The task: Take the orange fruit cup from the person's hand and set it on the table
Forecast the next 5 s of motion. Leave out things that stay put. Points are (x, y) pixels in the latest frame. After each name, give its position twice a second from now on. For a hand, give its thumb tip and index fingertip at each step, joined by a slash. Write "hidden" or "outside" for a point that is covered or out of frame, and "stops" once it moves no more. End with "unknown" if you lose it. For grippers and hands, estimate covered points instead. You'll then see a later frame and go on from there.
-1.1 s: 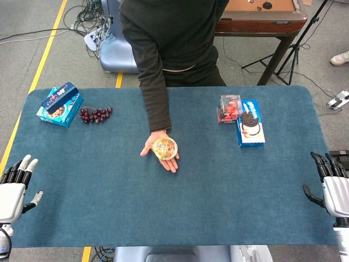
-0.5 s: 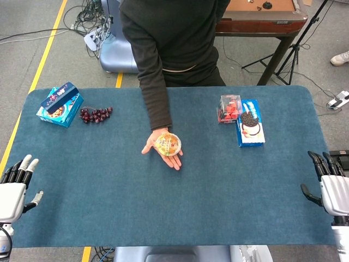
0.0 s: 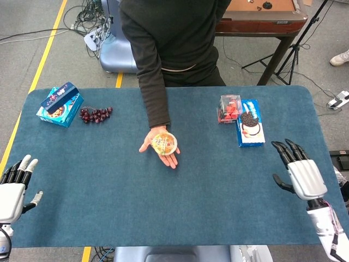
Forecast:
orange fruit cup: (164, 144) (165, 143) (164, 143) (164, 144) (162, 143) (166, 141) (203, 135) (219, 142) (216, 146) (213, 145) (212, 145)
left robot hand: (41, 192)/(37, 160) (39, 194)/(34, 162) (37, 195)/(31, 162) (34, 196)/(28, 163) (31, 198)/(23, 165) (31, 198)/(23, 165) (32, 197)/(25, 164) stops
right robot hand: (274, 175)/(272, 142) (224, 164)/(212, 134) (189, 163)/(172, 129) (172, 160)/(154, 129) (162, 154)/(148, 127) (165, 152)/(154, 132) (201, 147)/(191, 125) (216, 153)/(208, 134) (214, 157)/(207, 139) (213, 157)/(204, 130) (240, 152)/(233, 121)

